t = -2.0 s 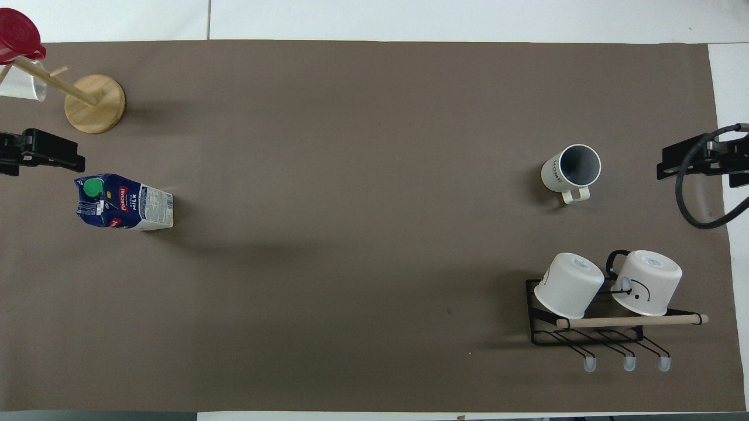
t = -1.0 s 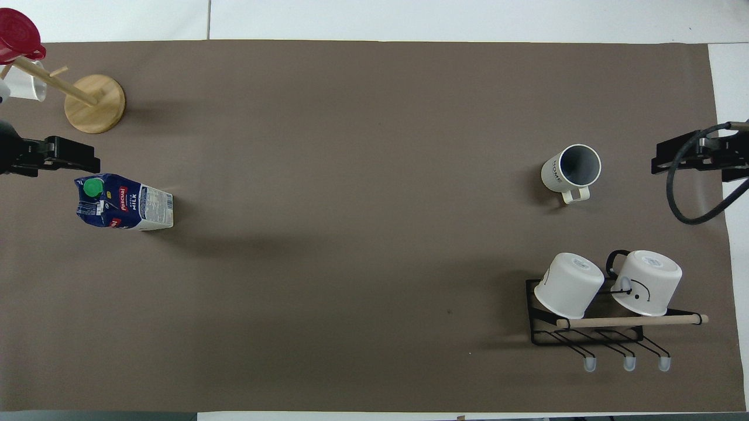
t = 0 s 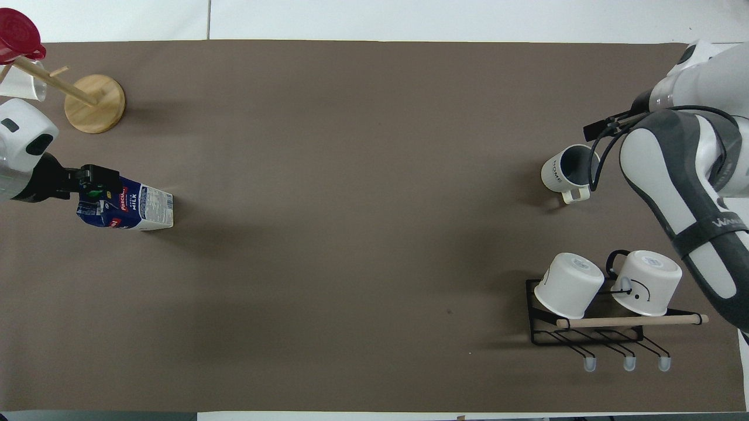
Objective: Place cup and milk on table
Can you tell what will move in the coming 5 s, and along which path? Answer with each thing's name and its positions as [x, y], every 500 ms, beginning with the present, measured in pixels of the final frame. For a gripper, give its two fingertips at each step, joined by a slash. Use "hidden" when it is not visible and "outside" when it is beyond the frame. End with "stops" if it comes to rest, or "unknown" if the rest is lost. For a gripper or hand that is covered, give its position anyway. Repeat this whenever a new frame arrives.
blue milk carton: [124, 202] [124, 202] [115, 188] [148, 184] [146, 183] [144, 182] [143, 182] [142, 182] [149, 181] [177, 178] [280, 187]
white cup with dark interior: [571, 171] [571, 171] [571, 173] [571, 173] [567, 171] [555, 164] [479, 160] [421, 183] [403, 193] stops
robot's left gripper: [115, 185]/[64, 191] [116, 189]/[78, 193] [95, 175]/[72, 177] [133, 170]/[109, 173] [130, 170]/[106, 173] [128, 170]/[104, 173] [127, 170]/[103, 173] [126, 170]/[102, 173] [122, 168]/[98, 171] [159, 164]/[135, 166] [279, 170]/[256, 175]
robot's right gripper: [632, 122]/[588, 134] [597, 135]/[567, 148] [599, 134]/[573, 146] [607, 136]/[577, 150] [594, 152]/[574, 161] [576, 149]/[574, 150] [496, 149]/[494, 150] [440, 173]/[438, 174] [422, 185]/[420, 185] [453, 168]/[417, 176] [584, 141]/[530, 140]

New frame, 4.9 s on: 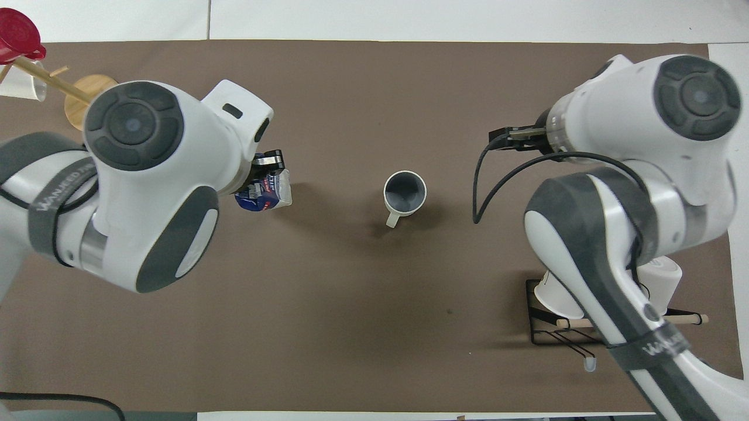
blue milk carton: [262, 187] [327, 188] [343, 190] [349, 191] stops
robot's left gripper: [257, 171]/[233, 176] [332, 174]/[311, 180] [353, 178]/[331, 184] [355, 187]/[334, 192] [359, 188]/[338, 192] [361, 188]/[340, 193] [364, 187]/[337, 193] [375, 182]/[326, 193] [316, 164]/[261, 180] [207, 160]/[150, 171] [103, 163]/[38, 169]
robot's right gripper: [552, 141]/[500, 143] [690, 165]/[626, 157] [729, 174]/[661, 165] [736, 167]/[667, 160] [732, 166]/[663, 160] [729, 169]/[661, 163] stops

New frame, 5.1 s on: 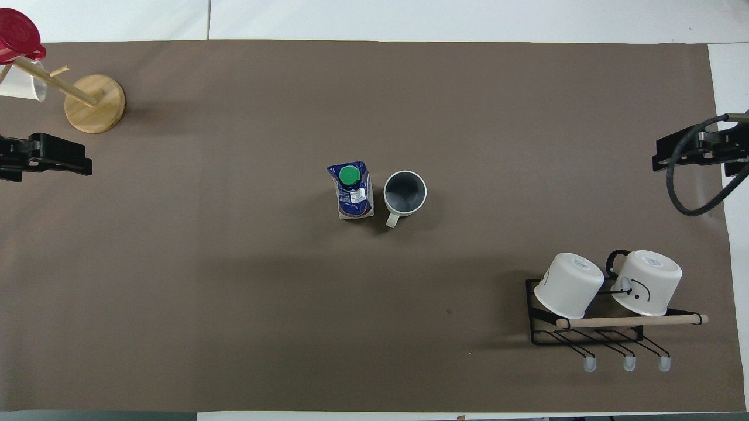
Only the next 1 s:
robot's left gripper: [86, 165]/[20, 172] [58, 167]/outside [63, 167]/outside

